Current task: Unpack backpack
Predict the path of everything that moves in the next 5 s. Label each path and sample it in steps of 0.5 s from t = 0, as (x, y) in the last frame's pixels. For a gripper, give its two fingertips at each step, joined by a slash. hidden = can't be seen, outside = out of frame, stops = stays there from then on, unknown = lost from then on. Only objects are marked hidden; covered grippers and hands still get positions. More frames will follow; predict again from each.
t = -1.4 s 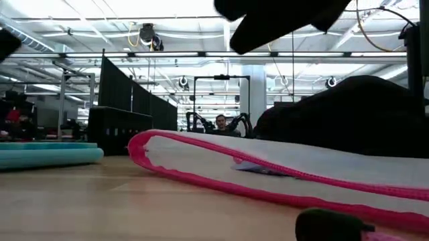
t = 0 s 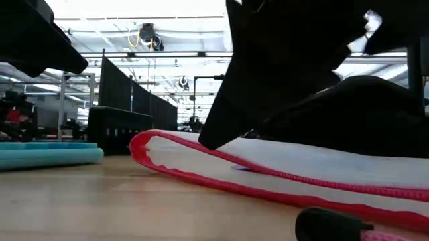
white mesh pouch with pink zipper: (308, 171) (311, 163) (313, 155) (314, 150) (312, 155) (309, 160) (307, 163) (306, 166) (305, 168) (305, 171) (288, 134)
purple patterned packet: (282, 169) hidden hidden hidden hidden (292, 167) (291, 167) (291, 167) (291, 168) (290, 170) hidden
left gripper: (80, 73)/(88, 64) (80, 73)/(87, 64) (79, 73)/(86, 64) (88, 71)/(95, 61) (136, 57)/(143, 48) (183, 43)/(190, 34) (190, 38)/(196, 28) (186, 35)/(192, 24) (184, 34)/(191, 22) (187, 34)/(193, 23) (208, 59)/(212, 50)
right gripper: (212, 150)/(200, 141) (234, 145)/(223, 138) (257, 140)/(247, 136) (273, 126)/(264, 123) (264, 74)/(256, 71) (255, 23)/(249, 19) (295, 62)/(281, 54) (346, 123)/(323, 111) (367, 167)/(343, 154) (340, 185)/(330, 178) (314, 108)/(307, 100)

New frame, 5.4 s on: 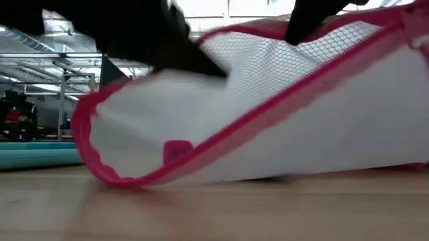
white mesh pouch with pink zipper: (275, 104) (290, 103) (306, 102) (322, 100) (328, 97) (325, 98) (321, 99) (308, 100) (290, 104) (275, 107) (275, 107)
purple patterned packet: hidden hidden hidden hidden hidden hidden hidden (115, 17) (100, 51) (86, 83) (80, 109)
pink USB wall charger: (178, 155) hidden hidden hidden hidden hidden hidden hidden hidden (200, 156) (201, 156)
left gripper: (225, 79)/(228, 72) (236, 107)/(240, 97) (247, 136)/(252, 122) (258, 164)/(265, 147) (295, 167)/(302, 154) (225, 109)/(230, 99) (154, 52)/(159, 44) (67, 0)/(74, 0) (76, 41)/(83, 36) (83, 79)/(89, 71) (80, 105)/(86, 98)
right gripper: (294, 46)/(288, 37) (294, 45)/(289, 37) (294, 44)/(290, 36) (295, 43)/(292, 35) outside outside outside (313, 43)/(306, 36) (333, 48)/(326, 41) (350, 51)/(342, 45) (353, 50)/(346, 44)

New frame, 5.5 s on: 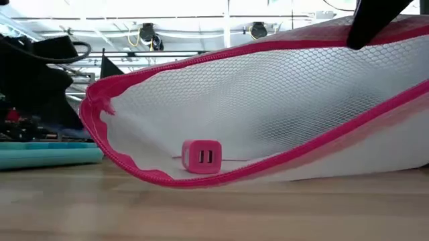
white mesh pouch with pink zipper: (275, 107) (275, 107) (275, 107) (275, 107) (275, 106) (271, 103) (261, 100) (252, 99) (289, 94) (315, 90) (323, 88)
purple patterned packet: (74, 136) (53, 130) (44, 125) (37, 132) stops
left gripper: (77, 131)/(83, 126) (72, 132)/(80, 127) (53, 127)/(61, 123) (33, 132)/(47, 130) (48, 105)/(65, 107) (65, 54)/(75, 53) (71, 44)/(81, 33) (172, 109)/(181, 87) (199, 117)/(207, 100) (227, 107)/(236, 91) (261, 115)/(275, 91)
right gripper: (356, 50)/(349, 44) (356, 50)/(349, 44) (356, 50)/(349, 44) (356, 50)/(349, 44) (344, 48)/(337, 42) (307, 48)/(302, 42) (268, 50)/(263, 44) (253, 44)/(248, 37) outside outside outside

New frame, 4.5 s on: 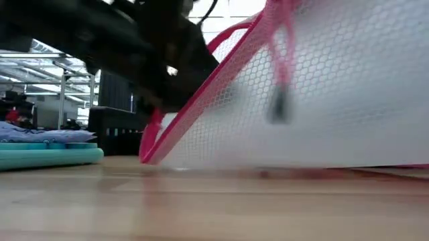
white mesh pouch with pink zipper: (315, 90) (323, 88) (330, 87) (333, 87) (328, 85) (312, 80) (300, 80) (296, 87) (289, 85) (279, 77) (297, 89)
pink USB wall charger: hidden hidden hidden hidden hidden hidden (270, 157) (217, 148) (212, 146) (239, 149) hidden
translucent plastic bag with coiled cable: hidden hidden (352, 165) (366, 159) (366, 157) (351, 155) (319, 149) (261, 136) (257, 128) (289, 123) hidden
left gripper: (227, 107)/(236, 91) (261, 115)/(275, 91) (283, 122)/(300, 90) (281, 128)/(300, 88) (268, 123)/(290, 76) (247, 94)/(270, 56) (217, 70)/(241, 39) (175, 51)/(198, 28) (172, 48)/(197, 25) (195, 54)/(224, 29) (230, 88)/(255, 64)

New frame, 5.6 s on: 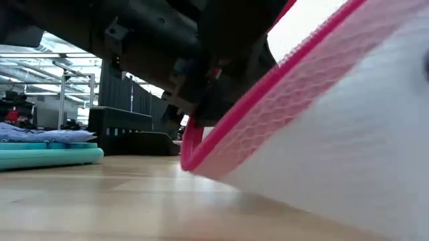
white mesh pouch with pink zipper: (342, 120) (302, 87) (349, 131) (350, 129) (351, 128) (355, 127) (355, 127) (342, 124) (326, 123) (332, 120) (335, 117)
translucent plastic bag with coiled cable: hidden hidden hidden hidden hidden hidden hidden hidden (318, 104) (199, 66) (92, 82)
left gripper: (282, 151)/(295, 131) (265, 120)/(285, 100) (328, 137)/(345, 110) (321, 158)/(336, 133) (314, 178)/(326, 156) (314, 198)/(324, 181) (331, 200)/(338, 186) (314, 167)/(320, 156) (253, 87)/(261, 75) (154, 38)/(161, 28) (66, 56)/(72, 49)

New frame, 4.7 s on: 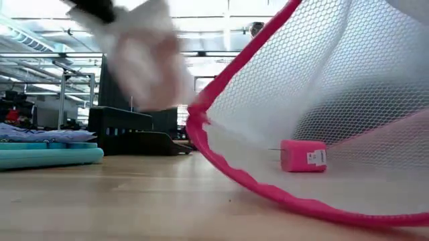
white mesh pouch with pink zipper: (335, 117) (335, 117) (335, 117) (334, 118) (330, 118) (321, 114) (316, 112) (311, 111) (304, 94) (310, 92) (313, 99)
pink USB wall charger: (304, 156) (304, 156) (304, 156) (303, 156) (297, 157) (283, 156) (274, 155) (271, 154) hidden (233, 151) (243, 156)
translucent plastic bag with coiled cable: (137, 57) (72, 87) (36, 100) (27, 113) (24, 140) (27, 152) stops
left gripper: (108, 23)/(115, 15) (47, 63)/(54, 56) (14, 77)/(21, 72) (2, 88)/(9, 84) (9, 89)/(20, 85) (54, 44)/(69, 41) (135, 16)/(143, 8) (219, 65)/(231, 54) (252, 130)/(262, 117) (260, 100)/(273, 87) (256, 74)/(270, 53)

